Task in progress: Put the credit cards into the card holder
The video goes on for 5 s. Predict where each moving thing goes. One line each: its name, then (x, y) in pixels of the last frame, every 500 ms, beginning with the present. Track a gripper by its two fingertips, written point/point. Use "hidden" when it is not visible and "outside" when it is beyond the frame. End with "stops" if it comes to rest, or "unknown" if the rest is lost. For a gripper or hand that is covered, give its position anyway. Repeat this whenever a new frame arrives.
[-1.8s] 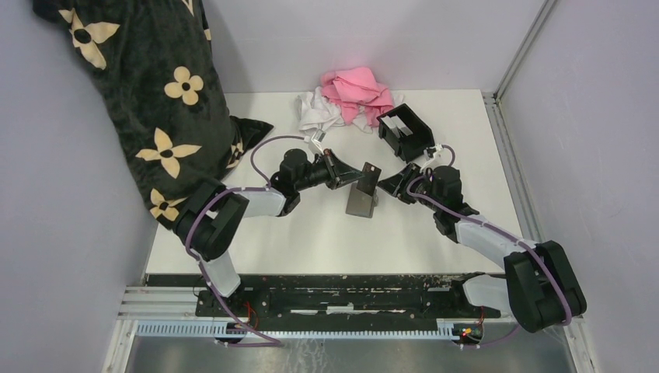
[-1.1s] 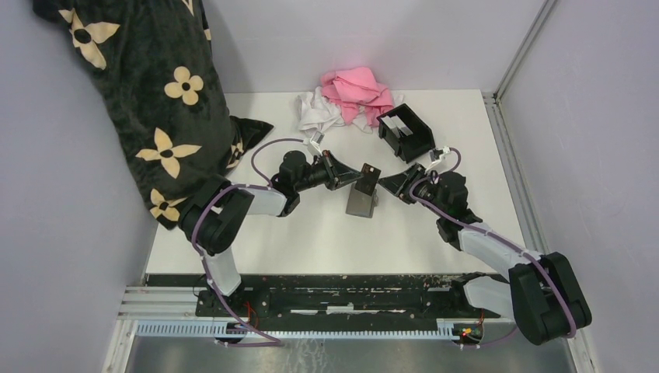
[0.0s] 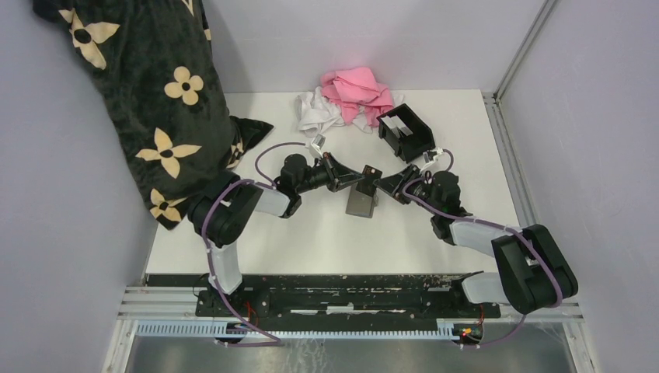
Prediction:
black credit card: (369, 180) (367, 180) (365, 183) (365, 190) (368, 194) (373, 197) (377, 197) (381, 199) (378, 198) stops
robot's left gripper: (365, 177)/(365, 177) (363, 177)/(363, 177) (356, 183)/(357, 180) (342, 190)/(344, 189) (338, 195)/(339, 194) (340, 194)/(340, 193) (342, 194)/(343, 193) (344, 193)/(344, 193) stops
robot's right gripper: (374, 182)/(377, 184) (369, 181)/(370, 182) (366, 186)/(366, 186) (366, 189)/(366, 189) (370, 191)/(370, 191) (375, 195)/(375, 195) (379, 195)/(379, 195) (382, 197)/(382, 197) (380, 196)/(380, 196) stops

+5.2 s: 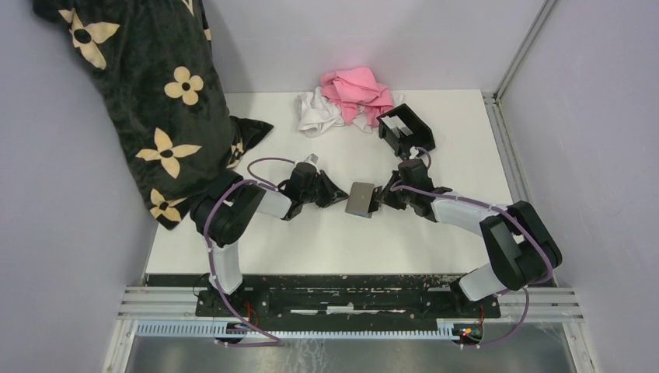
robot's left gripper: (347, 196)/(348, 195) (348, 196)/(348, 196) (348, 196)/(348, 196) (355, 201)/(355, 201) (361, 203)/(361, 203) (363, 204)/(363, 204) (353, 205)/(355, 204) (351, 210)/(352, 210) (354, 214)/(354, 214) stops
robot's right gripper: (376, 198)/(376, 198) (373, 198)/(373, 198) (371, 198)/(371, 198) (370, 196)/(370, 196) (370, 196)/(370, 196) (374, 200)/(374, 200) (375, 202)/(375, 202) stops

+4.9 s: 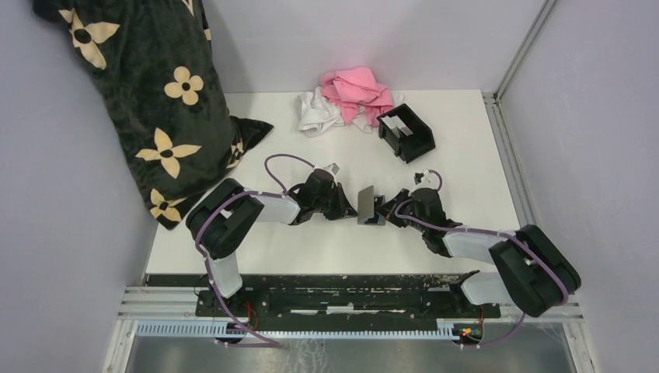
black credit card: (376, 210) (377, 207) (379, 196) (390, 225) (388, 236) (386, 238) (381, 239) (379, 238) (378, 236) (380, 233) (381, 231)
robot's right gripper: (375, 209)/(375, 209) (374, 207)/(374, 207) (380, 194)/(380, 194) (391, 224)/(391, 224) (390, 239)/(390, 239) (387, 238)/(387, 238) (382, 239)/(382, 239) (381, 237)/(381, 237) (380, 234)/(380, 234) stops

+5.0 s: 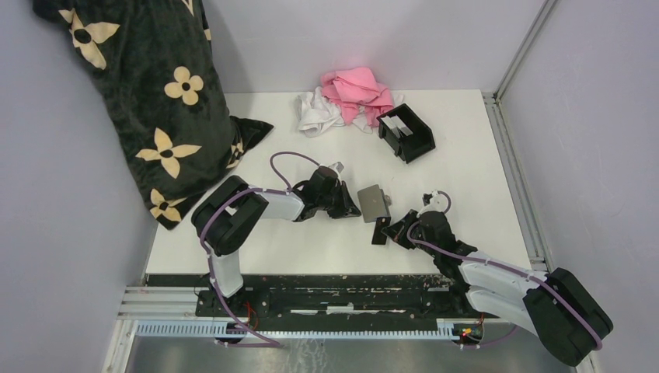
black credit card: (381, 231) (382, 228) (381, 221) (383, 211) (378, 203) (371, 197) (367, 188) (367, 174) (370, 168) stops
grey card holder with blue lining: (373, 204) (373, 202) (371, 197) (370, 191) (365, 184) (358, 176) stops
robot's left gripper: (359, 213)/(359, 213) (361, 211)/(361, 211) (361, 209)/(361, 209) (356, 203)/(356, 203) (357, 197)/(357, 197) (351, 192)/(351, 192) (340, 188)/(340, 188) (336, 185)/(336, 185) (337, 180)/(337, 180) stops
robot's right gripper: (383, 230)/(383, 230) (384, 227)/(384, 227) (382, 221)/(382, 221) (386, 210)/(386, 210) (380, 202)/(380, 202) (373, 196)/(373, 196) (370, 184)/(370, 184) (368, 172)/(368, 172) (372, 165)/(372, 165) stops

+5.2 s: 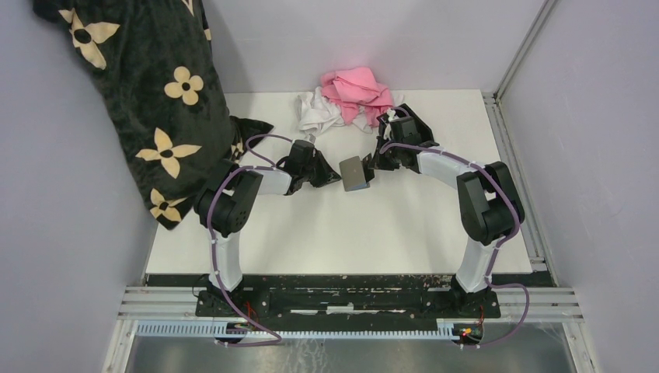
black credit card: (369, 168) (369, 168) (367, 168) (367, 169) (368, 170) (366, 171) (363, 170) (361, 166) (361, 168) (358, 178) (351, 184)
grey card holder with blue lining: (354, 174) (354, 174) (354, 174) (354, 174) (354, 174) (354, 174) (354, 174) (361, 175) (368, 177) (363, 182) (353, 186)
robot's left gripper: (338, 178)/(339, 178) (338, 178)/(339, 178) (338, 178)/(339, 178) (338, 178)/(339, 178) (338, 178)/(339, 178) (339, 178)/(339, 178) (340, 178)/(340, 178) (346, 179)/(347, 179) (361, 183)/(361, 183) (352, 188)/(353, 187) (333, 193)/(335, 192)
robot's right gripper: (370, 166)/(370, 166) (371, 165)/(371, 165) (369, 166)/(369, 166) (369, 168)/(369, 168) (370, 168)/(370, 168) (369, 168)/(369, 168) (362, 170)/(362, 170) (363, 162)/(363, 162) (362, 166)/(362, 166) (360, 175)/(360, 175) (351, 181)/(351, 181)

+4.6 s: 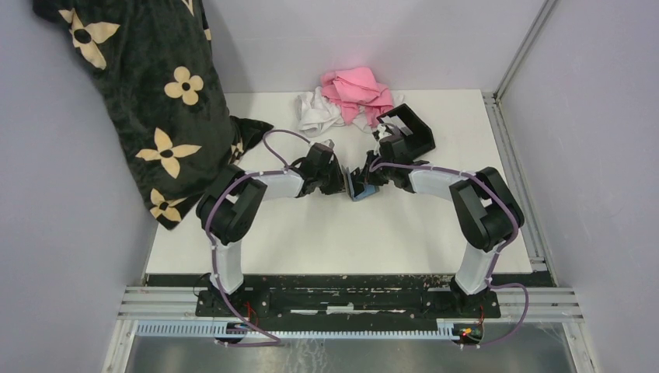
grey card holder with blue lining: (360, 183) (350, 186) stops
robot's left gripper: (347, 189)/(349, 189) (325, 197)/(328, 196) (325, 181)/(328, 180) (339, 190)/(342, 189) (329, 196)/(332, 195) stops

